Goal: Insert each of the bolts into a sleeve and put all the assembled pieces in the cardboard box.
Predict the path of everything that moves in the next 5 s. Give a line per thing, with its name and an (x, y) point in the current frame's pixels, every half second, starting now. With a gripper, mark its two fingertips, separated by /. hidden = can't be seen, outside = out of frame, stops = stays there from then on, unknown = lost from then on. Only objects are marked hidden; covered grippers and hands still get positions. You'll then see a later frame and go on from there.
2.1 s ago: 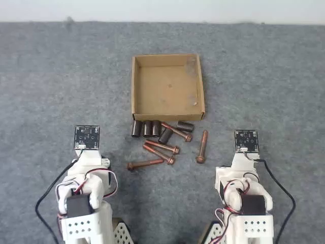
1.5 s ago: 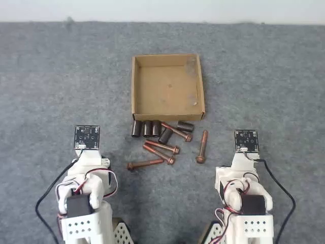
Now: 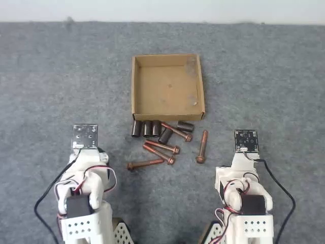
cardboard box: (168, 87) (168, 87) (168, 87) (168, 87) (168, 87) (168, 87) (168, 87) (168, 87) (168, 87) (166, 83) (163, 79)
left gripper: (92, 150)/(96, 149) (80, 121)/(84, 120) (79, 121)/(83, 119) (81, 122)/(86, 121) (86, 126)/(90, 125) (86, 126)/(90, 125) (85, 126)/(89, 125) stops
right gripper: (232, 168)/(236, 168) (233, 166)/(237, 166) (233, 166)/(237, 166) (231, 158)/(235, 158) (219, 139)/(223, 139) (204, 129)/(209, 128) (198, 130)/(204, 126) (188, 132)/(197, 124) (184, 133)/(193, 120) (183, 130)/(189, 116) (182, 129)/(186, 116)

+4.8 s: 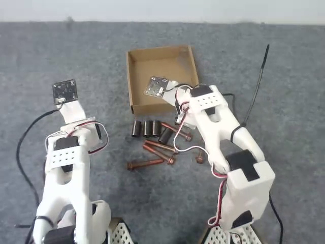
left gripper: (83, 126)/(87, 125) (83, 126)/(87, 125) (83, 126)/(87, 125) (83, 126)/(87, 125) (84, 126)/(88, 125) (89, 127)/(93, 126) (116, 128)/(121, 129) (146, 132)/(150, 140) (161, 126)/(162, 139) (171, 125)/(170, 137) (175, 128)/(174, 135)
right gripper: (182, 128)/(187, 114) (182, 131)/(185, 119) (184, 130)/(186, 120) (199, 117)/(204, 110) (215, 110)/(222, 104) (234, 119)/(243, 117) (252, 127)/(261, 127) (250, 130)/(259, 130) stops

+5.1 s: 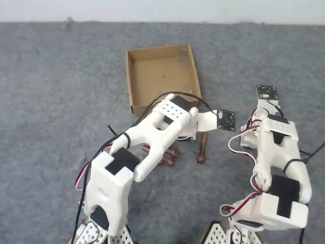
dark metal sleeve: hidden hidden hidden hidden hidden hidden (213, 63) (188, 54) (167, 87) (166, 109) (166, 126)
left gripper: (176, 129)/(175, 135) (180, 111)/(183, 116) (169, 105)/(173, 108) (134, 116)/(139, 117) (98, 127)/(104, 125) (75, 136)/(80, 134) (75, 134)/(80, 131) stops
right gripper: (250, 130)/(259, 130) (250, 130)/(259, 130) (249, 127)/(258, 127) (245, 122)/(254, 122) (241, 116)/(250, 116) (232, 99)/(241, 98) (208, 64)/(217, 62) (183, 54)/(193, 52) (161, 88)/(172, 86) (160, 110)/(171, 107) (160, 128)/(172, 123)

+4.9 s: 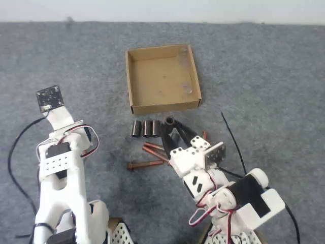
dark metal sleeve: (169, 125) (156, 133) (152, 135) (150, 137) (147, 139) hidden hidden hidden hidden hidden hidden
copper flange bolt: hidden hidden hidden (110, 89) (131, 94) (142, 109) (143, 114) stops
left gripper: (75, 134)/(80, 131) (77, 130)/(83, 128) (88, 106)/(94, 104) (106, 87)/(114, 87) (126, 91)/(135, 92) (138, 106)/(146, 109) (139, 111)/(148, 113) (138, 112)/(147, 114) (137, 114)/(146, 116) (138, 114)/(147, 116) (140, 113)/(148, 115)
right gripper: (163, 126)/(174, 121) (150, 136)/(161, 130) (147, 138)/(158, 133) (144, 140)/(156, 135) stops

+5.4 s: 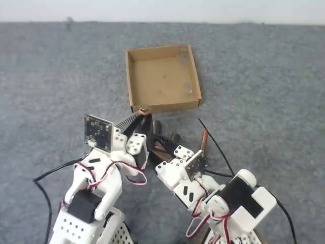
dark metal sleeve: hidden (149, 139) (151, 137) (151, 137) (151, 137) (151, 137) (152, 135) stops
copper flange bolt: (145, 116) (142, 113) (138, 112) (143, 115) (145, 116) (146, 116) (146, 116) (147, 118) (148, 122) (149, 126) (151, 127)
left gripper: (141, 113)/(149, 115) (137, 110)/(146, 112) (133, 109)/(141, 111) (139, 113)/(147, 115) (141, 113)/(149, 115) (141, 113)/(150, 115) (141, 113)/(150, 115) (142, 116)/(151, 118) (143, 120)/(152, 122) (145, 124)/(154, 127) (146, 125)/(155, 128)
right gripper: (144, 141)/(154, 136) (144, 141)/(154, 136) (146, 140)/(156, 135) (146, 140)/(157, 135) (146, 140)/(157, 135) (146, 140)/(157, 135) (147, 138)/(158, 133) (147, 137)/(158, 132) stops

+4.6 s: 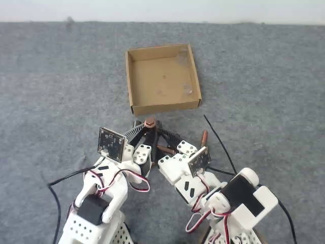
dark metal sleeve: (153, 133) (153, 133) (153, 133) (154, 133) (154, 133) (160, 133) (175, 116) (187, 100) (186, 86) (185, 73) (183, 69)
copper flange bolt: (150, 127) (151, 128) (152, 128) (153, 130) (153, 131) (160, 130) (175, 114) (188, 98) (186, 85) (185, 72) (183, 69)
left gripper: (146, 125)/(154, 128) (146, 125)/(155, 128) (147, 124)/(164, 128) (141, 119)/(160, 124) (143, 116)/(162, 120) (121, 111)/(136, 113) (102, 126)/(111, 126) (87, 138)/(92, 137) stops
right gripper: (148, 136)/(159, 131) (148, 136)/(159, 131) (148, 135)/(159, 130) (149, 135)/(160, 130) (149, 135)/(160, 130) (155, 134)/(167, 129) (170, 115)/(182, 112) (181, 98)/(194, 96) (180, 86)/(193, 84) (180, 74)/(191, 72) (178, 72)/(188, 69)

